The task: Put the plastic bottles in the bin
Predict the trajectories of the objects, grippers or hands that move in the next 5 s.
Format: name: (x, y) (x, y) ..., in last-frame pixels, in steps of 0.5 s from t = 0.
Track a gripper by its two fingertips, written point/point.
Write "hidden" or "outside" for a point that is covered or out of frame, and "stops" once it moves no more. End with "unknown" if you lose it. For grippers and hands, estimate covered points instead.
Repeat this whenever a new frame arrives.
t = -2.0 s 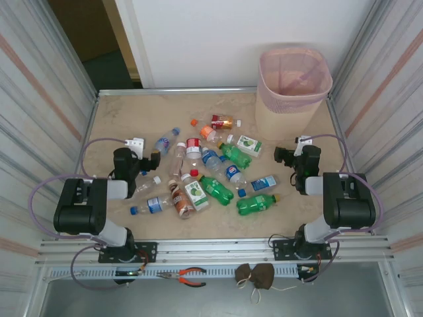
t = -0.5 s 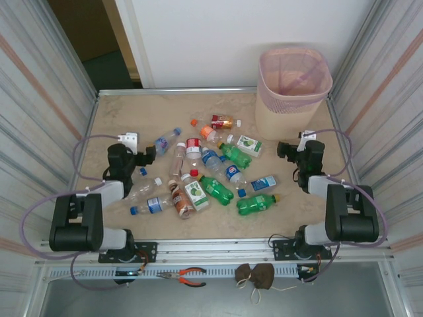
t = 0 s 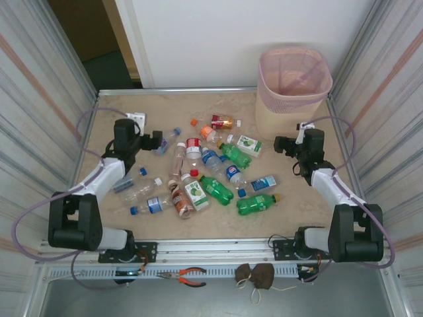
clear bottle with colorful label and light blue cap: (166, 142) (166, 142) (166, 142) (167, 140) (169, 131) (184, 116) (206, 122) (210, 122) (210, 122) (247, 91) (273, 71)
robot's left gripper: (135, 131)/(158, 133) (148, 130)/(167, 135) (155, 144)/(171, 149) (157, 151)/(168, 155) (157, 141)/(167, 144) (176, 126)/(185, 130) (202, 135)/(209, 141) (204, 134)/(211, 140) (203, 133)/(211, 141) (198, 128)/(211, 141) (196, 128)/(210, 141)
robot's right gripper: (281, 140)/(304, 143) (273, 144)/(296, 146) (271, 142)/(295, 143) (269, 143)/(292, 143) (265, 137)/(289, 137) (250, 119)/(270, 122) (228, 102)/(242, 107) (224, 99)/(230, 102) (224, 99)/(228, 101) (263, 69)/(268, 72) (294, 36)/(301, 38)

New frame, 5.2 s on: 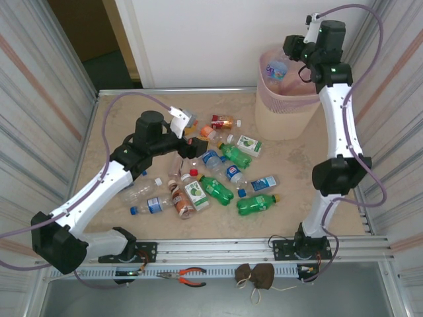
clear bottle with colorful label and light blue cap: (278, 68) (282, 77) hidden hidden hidden hidden hidden hidden hidden hidden hidden
cream bin with pink liner: (291, 92) (291, 92) (291, 96) (289, 102) (288, 104) (289, 104) (291, 104) (296, 105) stops
robot's left gripper: (195, 129)/(209, 141) (195, 131)/(209, 143) (194, 136)/(208, 147) (192, 137)/(206, 148) (191, 138)/(205, 149) (191, 138)/(205, 149) (190, 139)/(205, 150) (165, 147)/(182, 146) (121, 169)/(133, 152) (118, 186)/(121, 165) (120, 191)/(120, 170)
robot's right gripper: (291, 40)/(297, 41) (279, 74)/(285, 74) (274, 101)/(280, 100) (271, 111)/(280, 110) (269, 106)/(283, 107) (293, 91)/(309, 93) (304, 100)/(320, 102) (310, 95)/(328, 99) (309, 82)/(327, 87) (312, 74)/(332, 80) (310, 78)/(330, 85)

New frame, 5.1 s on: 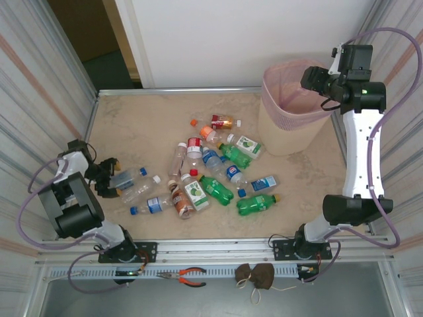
clear bottle with pale blue label and blue cap: (127, 179) (125, 172) (123, 164) (143, 129) (178, 126) (198, 135) (199, 137) (201, 135) (249, 82) (277, 88) (293, 91)
robot's left gripper: (120, 192)/(120, 172) (121, 191)/(121, 176) (115, 173)/(114, 160) (134, 129)/(139, 120) (176, 112)/(180, 116) (198, 129)/(198, 141) (200, 131)/(199, 144) (196, 122)/(198, 145) (180, 117)/(190, 139) (184, 118)/(193, 137) (188, 119)/(197, 135)
robot's right gripper: (310, 78)/(330, 85) (309, 80)/(330, 86) (299, 82)/(320, 87) (260, 94)/(277, 95) (223, 125)/(232, 114) (208, 147)/(210, 127) (203, 149)/(203, 136) (204, 145)/(205, 133) (248, 88)/(255, 81) (289, 75)/(299, 74) (293, 103)/(302, 102)

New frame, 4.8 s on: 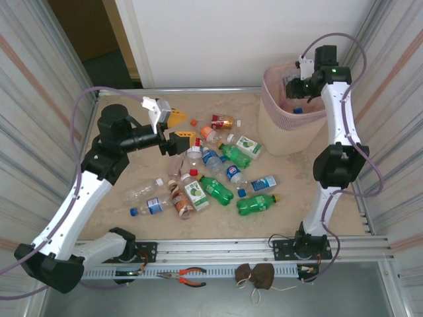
clear unlabeled bottle with white cap: (143, 191) (143, 191) (143, 191) (143, 191) (143, 191) (143, 191) (143, 191) (143, 191) (143, 191) (145, 189) (150, 175)
robot's left gripper: (187, 118)/(196, 135) (187, 121)/(196, 135) (189, 124)/(198, 136) (188, 132)/(197, 142) (179, 138)/(190, 146) (167, 149)/(178, 159) (156, 168)/(164, 178) (157, 173)/(163, 183) (158, 177)/(163, 185) (159, 180)/(163, 187) (156, 171)/(160, 177)
robot's right gripper: (291, 93)/(300, 92) (294, 112)/(303, 111) (297, 124)/(307, 123) (294, 122)/(310, 121) (302, 102)/(321, 101) (303, 96)/(324, 94) (298, 101)/(319, 98) stops

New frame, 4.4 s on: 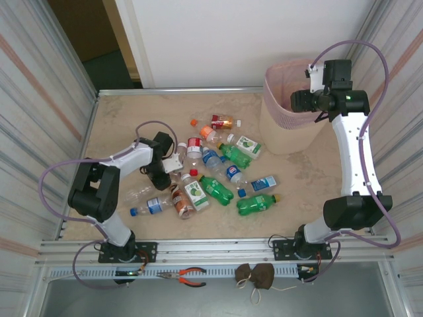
clear unlabeled bottle with white cap: (143, 192) (149, 178) (155, 164) (170, 150) (190, 136) (195, 133) (196, 131) (207, 118) (264, 81) (301, 76) (298, 95)
robot's left gripper: (159, 180)/(163, 187) (157, 176)/(160, 181) (163, 145)/(168, 151) (182, 125)/(186, 132) (188, 109)/(191, 116) (191, 106)/(193, 113) (190, 104)/(193, 113) (177, 101)/(186, 117) (165, 110)/(178, 118) (168, 120)/(180, 126) (170, 123)/(182, 129)
robot's right gripper: (298, 101)/(319, 98) (297, 102)/(319, 99) (269, 109)/(289, 103) (229, 127)/(243, 115) (201, 147)/(210, 126) (190, 146)/(197, 128) (190, 144)/(196, 130) (200, 130)/(207, 119) (265, 82)/(278, 78) (294, 83)/(306, 83) (293, 109)/(305, 109)

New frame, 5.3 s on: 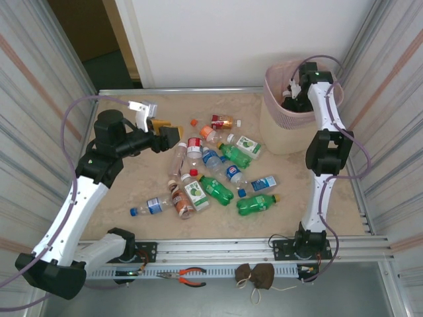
clear bottle with dark blue label and blue cap: (153, 205) (153, 205) (153, 205) (153, 205) (153, 205) (153, 205) (153, 205) (153, 205) (152, 204) (148, 199) (141, 178)
robot's left gripper: (171, 125)/(182, 130) (171, 129)/(183, 133) (171, 135)/(183, 139) (166, 146)/(178, 153) (156, 154)/(171, 153) (132, 188)/(143, 173) (132, 215)/(136, 196) (135, 219)/(137, 202) (134, 215)/(136, 203) (132, 211)/(133, 204) (119, 182)/(120, 175)
robot's right gripper: (287, 117)/(298, 117) (283, 128)/(295, 127) (281, 125)/(298, 124) (289, 103)/(309, 102) (291, 94)/(313, 92) (286, 99)/(309, 96) (282, 103)/(304, 99) (280, 103)/(303, 99) (279, 103)/(301, 99) stops

